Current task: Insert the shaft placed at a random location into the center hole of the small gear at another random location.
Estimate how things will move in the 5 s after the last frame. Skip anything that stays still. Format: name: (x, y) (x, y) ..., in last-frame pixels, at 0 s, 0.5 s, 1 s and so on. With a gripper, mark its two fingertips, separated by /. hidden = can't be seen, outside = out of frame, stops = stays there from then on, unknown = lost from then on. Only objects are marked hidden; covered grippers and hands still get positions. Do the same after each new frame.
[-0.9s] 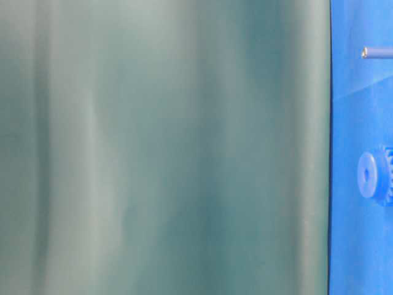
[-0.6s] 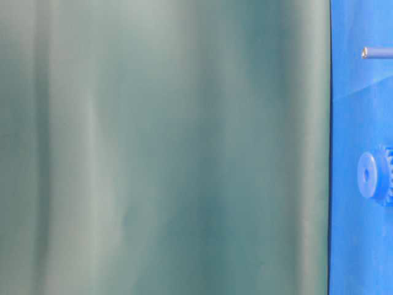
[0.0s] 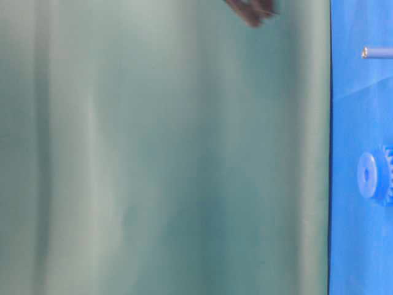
light blue shaft with metal tip: (386, 53) (386, 53) (386, 53) (386, 54) (336, 66) (303, 103) (302, 151) (308, 177) (340, 177) (353, 176) (360, 176)
black robot gripper: (270, 15)/(257, 25) (351, 46)/(327, 48) (378, 57)/(360, 57) (372, 59)/(363, 59) (318, 70)/(312, 70) (285, 105)/(280, 105) (285, 155)/(281, 153) (291, 181)/(288, 178) (322, 182)/(319, 179) (334, 183)/(332, 180) (341, 182)/(338, 179)

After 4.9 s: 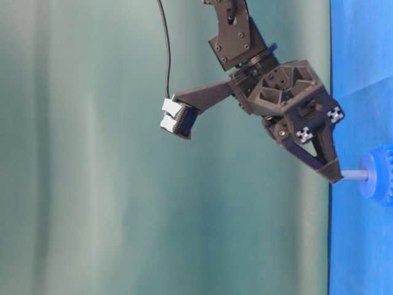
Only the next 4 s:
light blue shaft with metal tip: (356, 175) (372, 177) (382, 178) stops
black robot gripper: (336, 181)/(333, 178) (353, 183)/(350, 179) (364, 184)/(360, 180) (366, 184)/(359, 179) (347, 187)/(338, 179) (273, 182)/(268, 175) (240, 176)/(236, 171) (244, 147)/(239, 143) (247, 110)/(242, 108)

